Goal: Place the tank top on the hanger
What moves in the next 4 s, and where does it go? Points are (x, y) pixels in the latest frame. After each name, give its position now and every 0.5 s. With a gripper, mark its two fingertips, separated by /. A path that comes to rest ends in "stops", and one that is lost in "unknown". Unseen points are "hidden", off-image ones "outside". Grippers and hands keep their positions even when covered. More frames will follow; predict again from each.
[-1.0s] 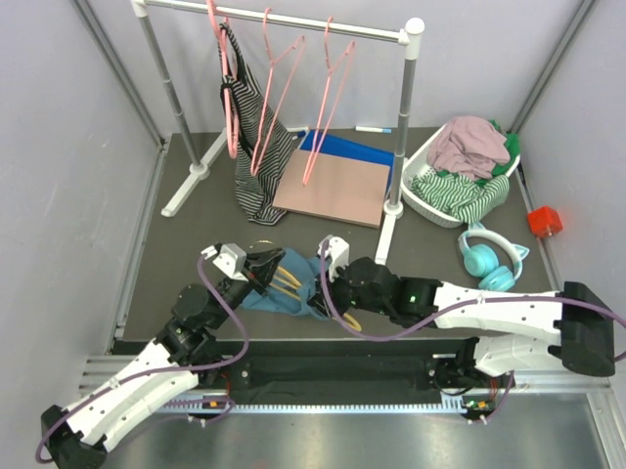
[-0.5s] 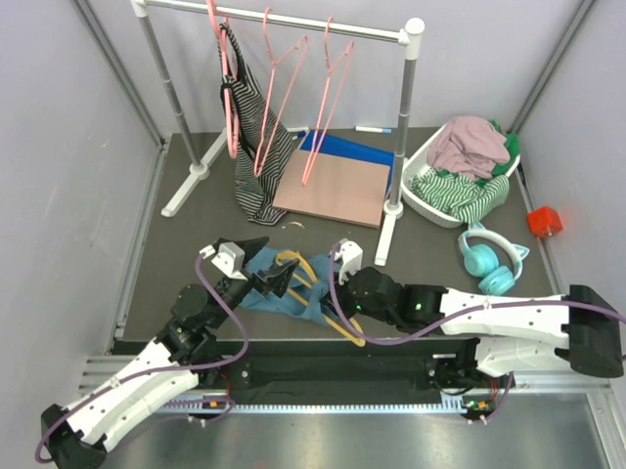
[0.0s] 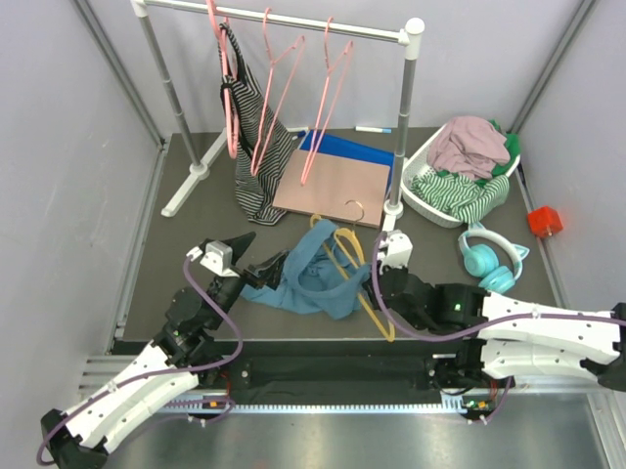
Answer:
blue tank top: (311, 275) (336, 253) (353, 214) (362, 187) (364, 176) stops
yellow hanger: (354, 269) (370, 224) (382, 171) (388, 130) (384, 105) (379, 112) stops
robot's left gripper: (255, 232)/(286, 248) (251, 231)/(282, 245) (251, 231)/(282, 245) (250, 232)/(282, 245) (250, 232)/(282, 245) (250, 232)/(282, 245) (250, 232)/(282, 245) (246, 231)/(279, 244) (242, 231)/(274, 242)
robot's right gripper: (366, 282)/(367, 281) (386, 236)/(387, 236) (392, 190)/(393, 190) (388, 145)/(390, 145) (387, 121)/(389, 121) (381, 129)/(382, 129) (366, 136)/(396, 133) (378, 168)/(420, 157) (387, 239)/(421, 227)

